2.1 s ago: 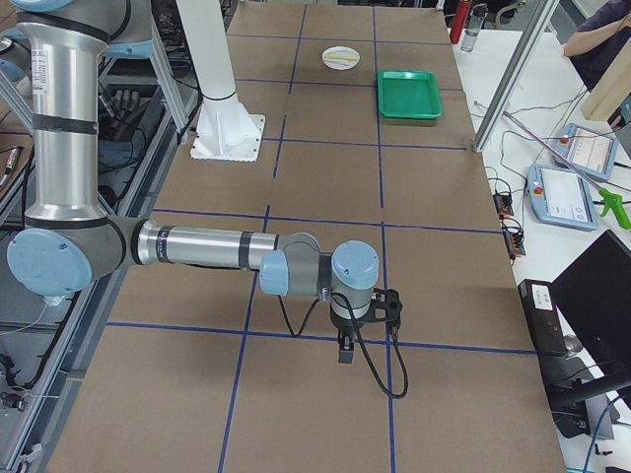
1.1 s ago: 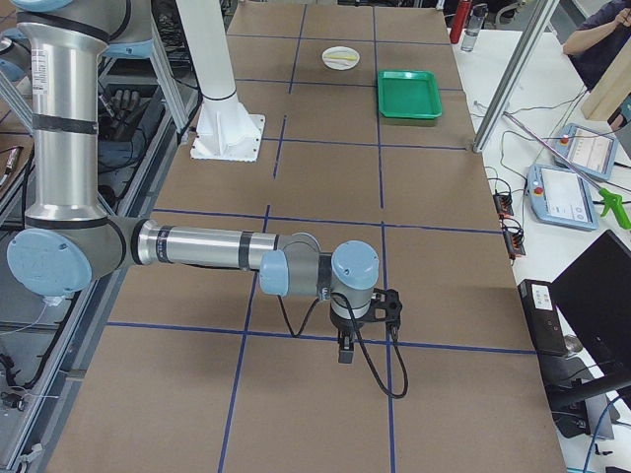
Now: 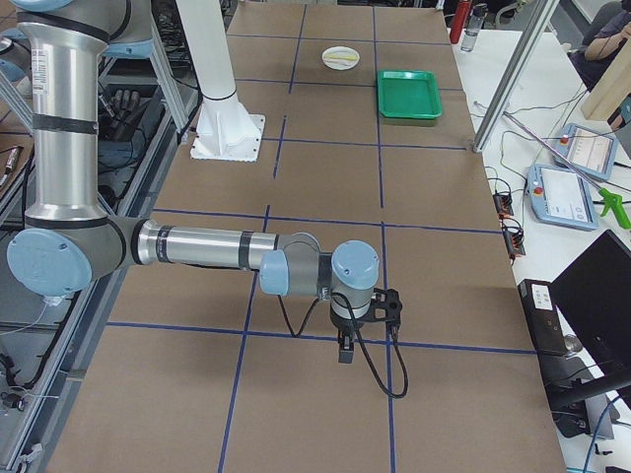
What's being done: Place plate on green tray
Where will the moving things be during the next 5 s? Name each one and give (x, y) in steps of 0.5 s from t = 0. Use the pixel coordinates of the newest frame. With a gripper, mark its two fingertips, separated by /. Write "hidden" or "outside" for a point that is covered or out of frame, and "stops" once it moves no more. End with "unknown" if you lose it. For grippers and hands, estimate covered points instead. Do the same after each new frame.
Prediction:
white plate with utensils: (340, 58) (340, 58) (340, 58) (340, 58) (340, 58) (340, 58) (348, 53) (358, 47) (371, 43) (392, 50) (398, 65)
right gripper: outside outside (340, 46)/(341, 42) (339, 49)/(340, 44) (340, 51)/(340, 46) (340, 51)/(341, 48) (346, 46)/(347, 43) (355, 38)/(355, 35) (367, 34)/(366, 31) (386, 41)/(385, 39) (391, 55)/(390, 53)

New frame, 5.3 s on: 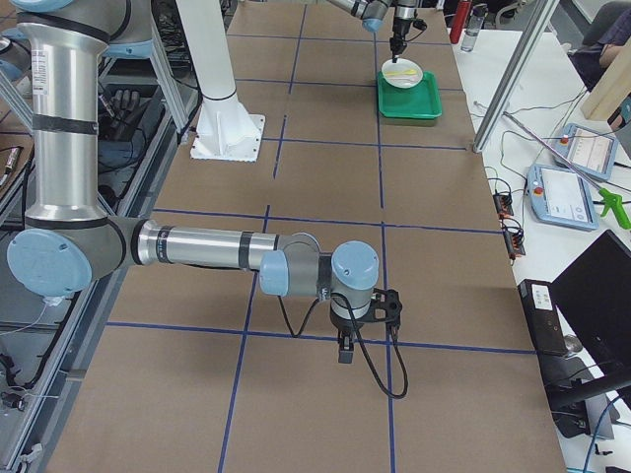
white plate with utensils: (401, 73) (404, 76) (406, 81) (407, 89) stops
right gripper: (394, 62)/(393, 60) (397, 66)/(396, 63) (399, 71)/(398, 68) (399, 78)/(398, 76) (400, 80)/(398, 78) (400, 67)/(399, 64) (400, 51)/(399, 48) (400, 35)/(399, 31) (397, 19)/(396, 16) (394, 10)/(393, 7) outside

